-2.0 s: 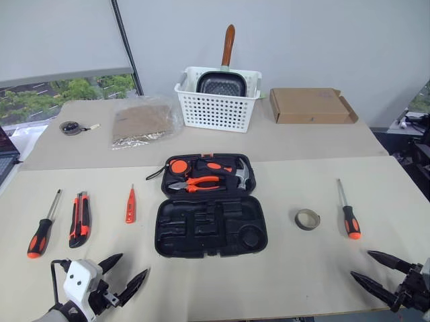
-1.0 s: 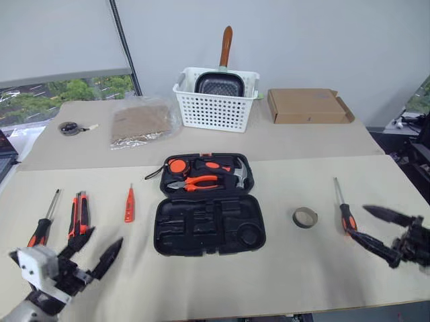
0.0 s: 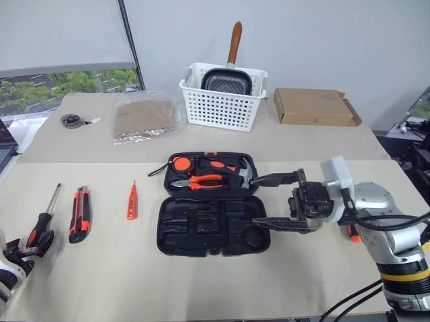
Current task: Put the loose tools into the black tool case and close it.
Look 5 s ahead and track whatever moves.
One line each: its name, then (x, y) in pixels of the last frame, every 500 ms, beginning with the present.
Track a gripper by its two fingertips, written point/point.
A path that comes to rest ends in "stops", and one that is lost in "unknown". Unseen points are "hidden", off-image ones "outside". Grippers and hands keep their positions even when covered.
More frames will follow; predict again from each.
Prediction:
black and orange screwdriver: (43, 229) (38, 223) (87, 172) (178, 179) (196, 190) (199, 202) stops
left gripper: (19, 239)/(52, 231) (27, 236)/(44, 231) (83, 173)/(96, 178) (165, 179)/(171, 190) (185, 186)/(185, 200) (187, 198)/(186, 210) (189, 195)/(187, 208) (191, 169)/(195, 199) (198, 184)/(200, 186) (200, 186)/(202, 188) (200, 190)/(202, 193)
right gripper: (250, 182)/(252, 220) (249, 182)/(252, 221) (267, 172)/(265, 209) (297, 179)/(288, 210) (305, 188)/(294, 217) (305, 191)/(294, 219) (304, 188)/(292, 217) (305, 189)/(294, 219) (301, 189)/(291, 219) (300, 191)/(290, 220) (300, 193)/(290, 222)

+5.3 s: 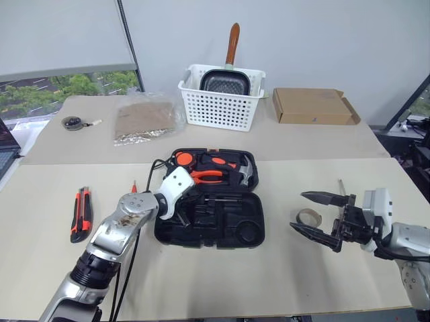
black and orange screwdriver: (199, 199) (199, 199) (199, 199) (199, 199) (199, 199) (199, 199) (199, 199) (199, 199) (196, 199) (191, 199) (187, 199)
black and orange screwdriver: (349, 214) (349, 214) (349, 214) (349, 214) (349, 214) (349, 214) (349, 214) (349, 211) (288, 192) (233, 189) (214, 198)
orange voltage tester pen: (131, 205) (131, 205) (131, 205) (131, 205) (131, 205) (131, 205) (131, 205) (131, 205) (129, 204) (125, 203) (122, 203)
orange and black utility knife: (81, 215) (81, 215) (81, 215) (81, 215) (81, 215) (81, 215) (81, 215) (81, 215) (76, 215) (71, 216) (69, 217)
roll of black tape: (308, 219) (308, 219) (308, 219) (308, 219) (308, 219) (308, 219) (308, 219) (308, 219) (306, 219) (303, 216) (298, 214)
black tool case: (210, 199) (210, 199) (210, 199) (210, 199) (210, 199) (210, 199) (210, 199) (210, 199) (208, 199) (203, 199) (197, 199)
left gripper: (200, 193)/(202, 195) (184, 181)/(186, 184) (157, 171)/(160, 173) (124, 189)/(141, 189) (128, 186)/(149, 185) (166, 185)/(183, 203) (177, 198)/(184, 225) (181, 205)/(184, 235) (163, 205)/(172, 231) (147, 208)/(160, 231) (141, 210)/(156, 233)
right gripper: (300, 194)/(290, 223) (299, 191)/(288, 220) (294, 186)/(285, 215) (286, 181)/(279, 212) (288, 180)/(280, 211) (331, 187)/(311, 207) (346, 202)/(328, 211) (350, 205)/(338, 209) (288, 187)/(283, 193) (236, 184)/(234, 193) (218, 193)/(216, 202)

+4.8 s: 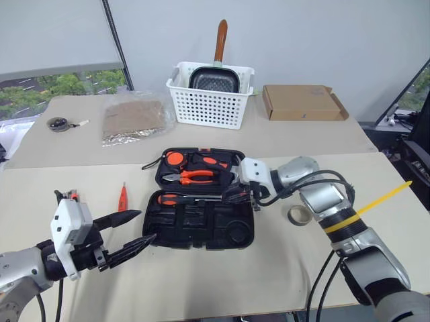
black and orange screwdriver: (218, 197) (207, 200) (209, 204) (211, 208) (212, 208) (213, 209) (214, 209) (215, 209) (216, 209) stops
orange voltage tester pen: (122, 203) (122, 203) (122, 203) (122, 203) (122, 203) (122, 203) (122, 202) (128, 203) (149, 208) (170, 213) (178, 209)
left gripper: (142, 212)/(157, 235) (140, 208)/(155, 231) (139, 209)/(154, 232) (138, 210)/(152, 232) (135, 208)/(150, 229) (123, 201)/(142, 214) (109, 195)/(129, 194) (123, 201)/(132, 201) (144, 204)/(147, 209) (165, 206)/(163, 217) (173, 204)/(170, 215)
right gripper: (224, 192)/(222, 200) (209, 196)/(208, 205) (208, 192)/(206, 209) (206, 195)/(204, 210) (203, 203)/(203, 206) (215, 189)/(214, 201) (240, 160)/(241, 192) (259, 160)/(261, 191) (263, 162)/(264, 194) (267, 165)/(267, 197) (273, 170)/(273, 202)

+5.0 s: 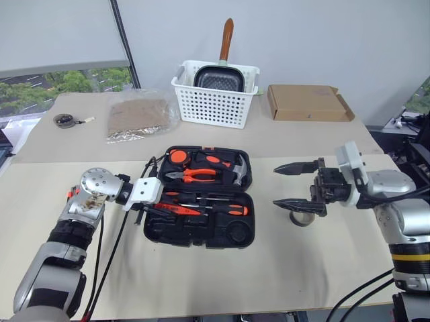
left gripper: (173, 204)/(170, 215) (173, 207)/(171, 219) (180, 191)/(174, 223) (178, 197)/(175, 217) (176, 211)/(176, 217) (180, 212)/(180, 215) (182, 208)/(181, 210) (181, 204)/(181, 207) (181, 200)/(181, 203) (131, 199)/(140, 199) (80, 214)/(99, 210)
right gripper: (273, 170)/(273, 202) (273, 171)/(273, 203) (273, 171)/(273, 203) (271, 171)/(271, 203) (269, 170)/(270, 203) (269, 171)/(269, 204) (268, 172)/(269, 204) (268, 171)/(268, 204) (267, 171)/(267, 204) (258, 164)/(260, 196) (250, 160)/(254, 190)

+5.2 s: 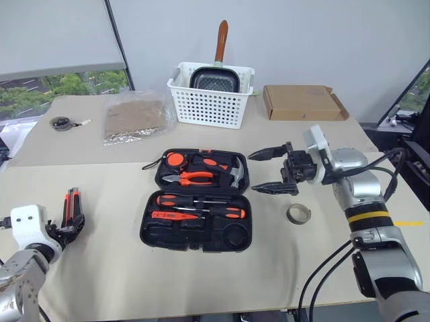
orange and black utility knife: (71, 216) (75, 190) (137, 203) (174, 230) (177, 235) (181, 234) (183, 235) stops
left gripper: (59, 220)/(83, 214) (66, 196)/(85, 195) (130, 199)/(137, 214) (166, 217)/(165, 242) (168, 221)/(167, 245) (177, 215)/(174, 245) (189, 219)/(187, 234) (196, 225)/(196, 229) (198, 227)/(197, 231) (200, 229)/(199, 232) (200, 221)/(197, 237)
right gripper: (247, 158)/(251, 188) (249, 156)/(252, 187) (257, 161)/(260, 193) (269, 181)/(274, 213) (278, 190)/(281, 224) (280, 190)/(283, 224) (280, 190)/(282, 224) (280, 189)/(282, 223) (280, 189)/(282, 223) (280, 188)/(282, 222) (289, 195)/(288, 227)

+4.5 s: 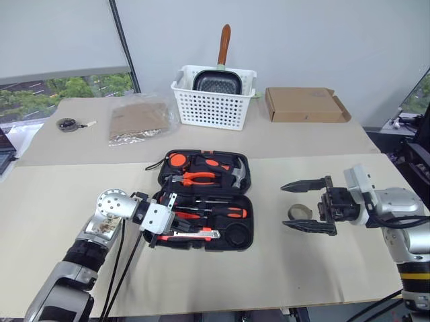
roll of black tape: (299, 214) (299, 214) (299, 214) (299, 214) (299, 211) (284, 217) (258, 228) (237, 236) stops
left gripper: (200, 229)/(199, 232) (200, 221)/(197, 237) (199, 214)/(194, 242) (200, 210)/(195, 248) (200, 210)/(196, 248) (195, 211)/(193, 250) (187, 213)/(188, 252) (180, 214)/(184, 254) (171, 197)/(174, 221) (162, 180)/(164, 189) (159, 174)/(161, 177)
right gripper: (280, 188)/(282, 222) (289, 195)/(288, 227) (298, 202)/(294, 231) (301, 209)/(296, 234) (298, 212)/(295, 222) (282, 220)/(280, 226) (256, 231)/(256, 241) (233, 235)/(236, 256) (236, 209)/(238, 223) (240, 183)/(240, 190) (244, 171)/(244, 174)

